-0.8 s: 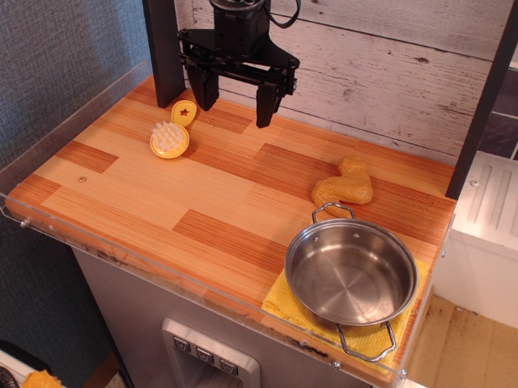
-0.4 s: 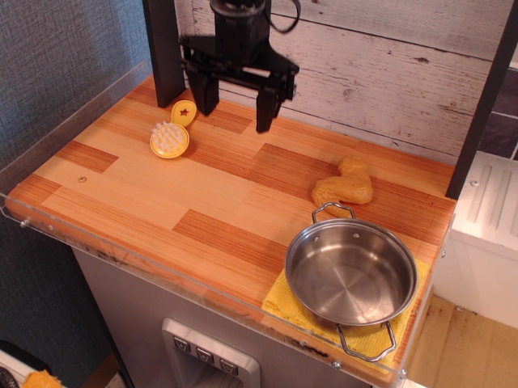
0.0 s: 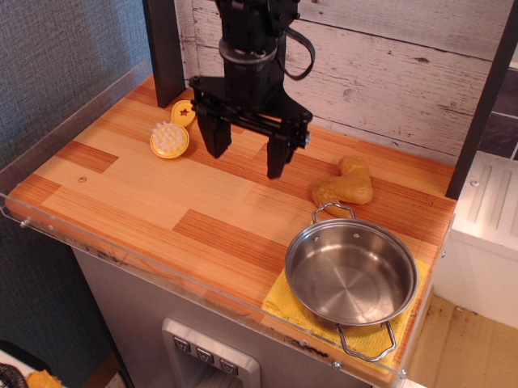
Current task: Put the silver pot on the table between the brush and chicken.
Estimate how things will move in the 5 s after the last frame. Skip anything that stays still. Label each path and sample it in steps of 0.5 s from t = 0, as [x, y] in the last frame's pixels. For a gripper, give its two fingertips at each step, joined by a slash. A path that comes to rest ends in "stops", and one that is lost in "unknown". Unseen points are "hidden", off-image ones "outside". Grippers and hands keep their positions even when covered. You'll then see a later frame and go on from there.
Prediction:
silver pot: [350, 277] [350, 277] [350, 277] [346, 272] [342, 267] [338, 261] [315, 217] [288, 162] [270, 136] [262, 148] [260, 150]
black robot gripper: [217, 157]/[274, 177] [228, 195]/[286, 219] [250, 237]/[308, 269] [256, 238]/[300, 262] [263, 240]/[292, 255] [269, 241]/[284, 248] [254, 203]/[266, 207] [233, 155]/[245, 157] [218, 134]/[231, 135] [203, 143]/[225, 145] [189, 105]/[236, 111]

